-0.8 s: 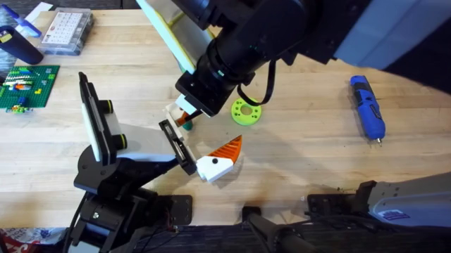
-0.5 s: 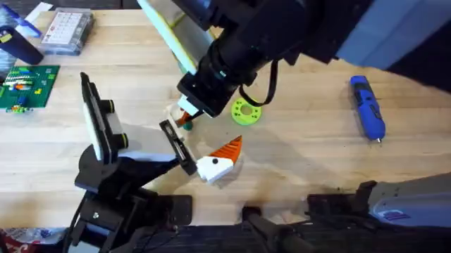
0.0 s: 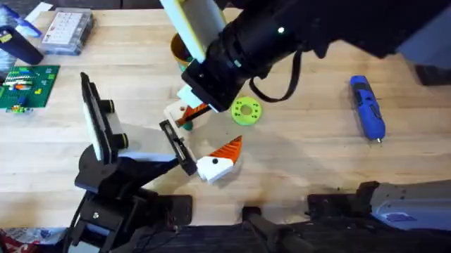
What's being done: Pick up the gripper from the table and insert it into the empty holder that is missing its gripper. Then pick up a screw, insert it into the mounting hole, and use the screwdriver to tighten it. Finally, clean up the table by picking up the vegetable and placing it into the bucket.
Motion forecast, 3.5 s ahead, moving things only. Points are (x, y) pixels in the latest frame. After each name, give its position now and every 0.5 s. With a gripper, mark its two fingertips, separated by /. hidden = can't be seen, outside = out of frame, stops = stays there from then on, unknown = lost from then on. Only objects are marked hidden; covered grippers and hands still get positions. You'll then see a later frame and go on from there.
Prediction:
right gripper: (196, 100)/(200, 96) (193, 106)/(197, 101) (190, 109)/(194, 105) (190, 108)/(194, 104) (190, 109)/(194, 105) (190, 110)/(194, 106) (189, 111)/(193, 107) (180, 124)/(205, 96)

